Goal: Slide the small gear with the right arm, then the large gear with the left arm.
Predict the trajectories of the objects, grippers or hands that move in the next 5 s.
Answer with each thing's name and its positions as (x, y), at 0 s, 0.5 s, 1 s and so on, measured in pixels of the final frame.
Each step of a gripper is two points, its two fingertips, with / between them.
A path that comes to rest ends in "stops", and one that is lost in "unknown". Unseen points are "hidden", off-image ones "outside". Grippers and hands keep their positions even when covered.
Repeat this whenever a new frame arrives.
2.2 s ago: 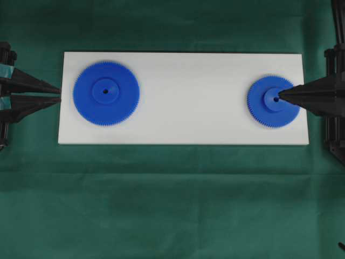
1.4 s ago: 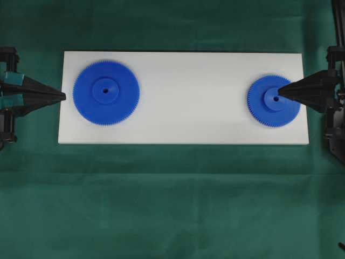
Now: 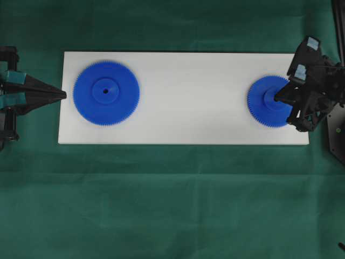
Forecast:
small blue gear: (274, 101) (274, 101) (272, 101) (265, 99) (238, 100) (195, 100) (145, 94) (140, 92) (156, 95) (180, 99) (227, 104)
large blue gear: (106, 93) (106, 93) (106, 93) (106, 93) (106, 93) (103, 93) (85, 93) (82, 92) stops
robot's right gripper: (275, 105)/(283, 92) (275, 106)/(284, 92) (274, 107)/(284, 94) (274, 107)/(283, 94) (245, 111)/(253, 97) (199, 108)/(206, 93) (146, 100)/(152, 84) (143, 100)/(149, 85) (146, 101)/(152, 86) (186, 107)/(194, 93) (233, 112)/(243, 100)

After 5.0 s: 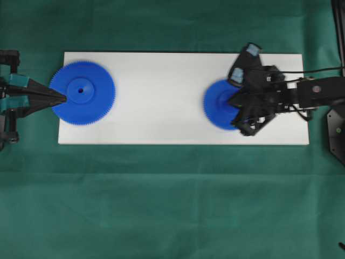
small blue gear: (229, 104) (258, 101) (265, 100) (272, 99) (275, 99) stops
robot's left gripper: (63, 94)/(63, 94) (63, 94)/(63, 94) (63, 94)/(63, 94) (63, 94)/(63, 94) (63, 94)/(63, 94) (63, 94)/(63, 94) (62, 84)/(62, 84) (89, 89)/(89, 89) (79, 80)/(79, 80) (85, 82)/(85, 82) (85, 84)/(85, 84)
robot's right gripper: (235, 112)/(246, 100) (265, 108)/(278, 97) (273, 107)/(286, 96) (279, 104)/(291, 93) (268, 101)/(280, 89) (262, 80)/(274, 66) (260, 77)/(272, 62) (260, 77)/(272, 62) stops

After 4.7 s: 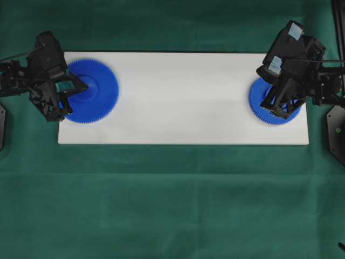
small blue gear: (275, 99) (275, 99) (275, 99) (275, 99) (287, 99) (290, 99) stops
large blue gear: (86, 91) (88, 90) (129, 87) (185, 91) (226, 96) (234, 97) (229, 98) (192, 102) (150, 107) (108, 111) (90, 100)
robot's left gripper: (87, 82)/(87, 82) (85, 85)/(85, 85) (121, 87)/(121, 87) (187, 92)/(187, 92) (234, 99)/(234, 99) (234, 99)/(235, 99) (228, 101)/(228, 101) (190, 104)/(190, 104) (148, 106)/(148, 106) (108, 105)/(108, 105) (92, 89)/(93, 89)
robot's right gripper: (258, 79)/(269, 64) (258, 79)/(269, 64) (257, 81)/(269, 66) (257, 81)/(268, 66) (257, 81)/(268, 65) (257, 81)/(268, 65) (257, 81)/(268, 66) (256, 81)/(268, 66) (256, 82)/(267, 67) (255, 85)/(267, 70) (255, 86)/(266, 70)

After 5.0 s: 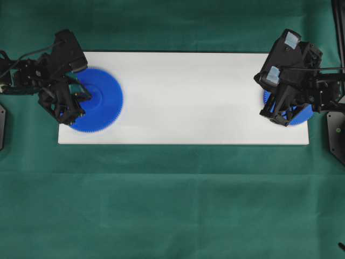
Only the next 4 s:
robot's left gripper: (93, 90)/(93, 90) (92, 87)/(92, 87) (92, 84)/(92, 84) (94, 82)/(94, 82) (94, 82)/(94, 83) (94, 84)/(94, 84) (95, 85)/(95, 85) (101, 88)/(102, 88) (101, 90)/(101, 90)
robot's right gripper: (255, 86)/(266, 70) (255, 86)/(266, 70) (255, 86)/(266, 70) (255, 86)/(266, 70) (254, 86)/(265, 71) (244, 102)/(252, 85) (245, 105)/(253, 88) (249, 107)/(256, 89) (251, 108)/(256, 89)

